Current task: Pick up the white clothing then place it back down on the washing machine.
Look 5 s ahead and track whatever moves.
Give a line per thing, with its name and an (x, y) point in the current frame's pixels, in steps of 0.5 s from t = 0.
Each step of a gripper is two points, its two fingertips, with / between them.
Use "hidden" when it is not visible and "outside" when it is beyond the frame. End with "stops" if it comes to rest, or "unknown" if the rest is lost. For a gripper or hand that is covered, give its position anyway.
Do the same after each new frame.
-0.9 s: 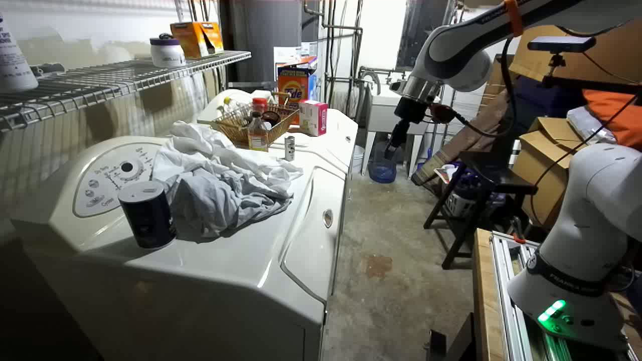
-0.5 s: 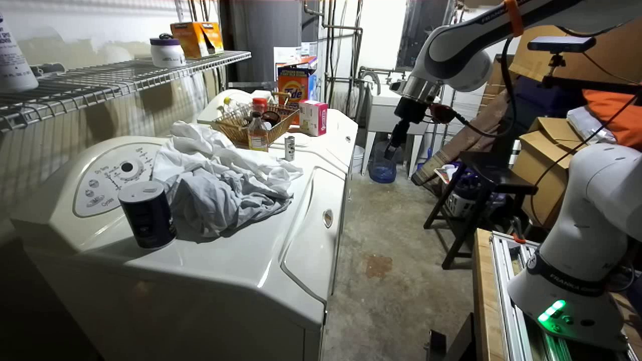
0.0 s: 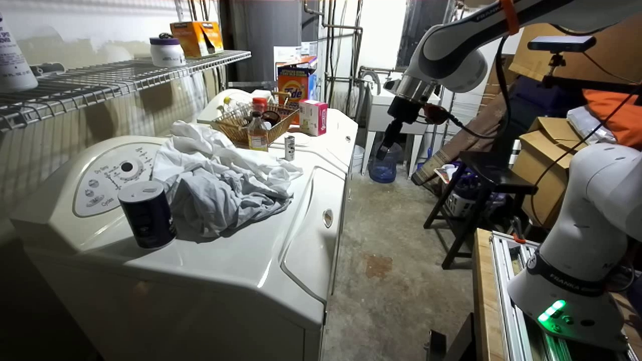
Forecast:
white clothing: (222, 157) (222, 157) (222, 157) (222, 157) (222, 157) (222, 157) (223, 158) (223, 158) (223, 157) (225, 153) (222, 137)
gripper: (380, 155)/(379, 159) (348, 154)/(346, 162) (311, 147)/(314, 160) (287, 144)/(296, 159) (285, 145)/(293, 160) (280, 159)/(290, 174) (270, 162)/(282, 179) (264, 168)/(270, 177) (265, 165)/(265, 166) (255, 141)/(255, 142) (245, 109)/(245, 110)

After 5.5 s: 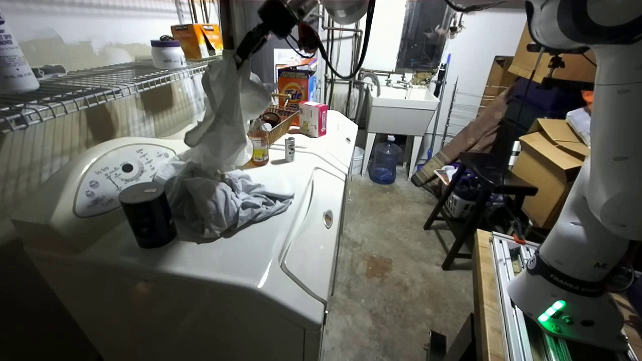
white clothing: (220, 122) (222, 105) (238, 100) (248, 102) (250, 129) (253, 153) (254, 162) stops
gripper: (231, 68)/(231, 68) (233, 35)/(232, 35) outside outside (248, 64)/(247, 64) (267, 115)/(267, 115) (272, 141)/(271, 141) (270, 167)/(269, 168) (273, 173)/(272, 174) (278, 158)/(275, 165) (309, 132)/(305, 142)

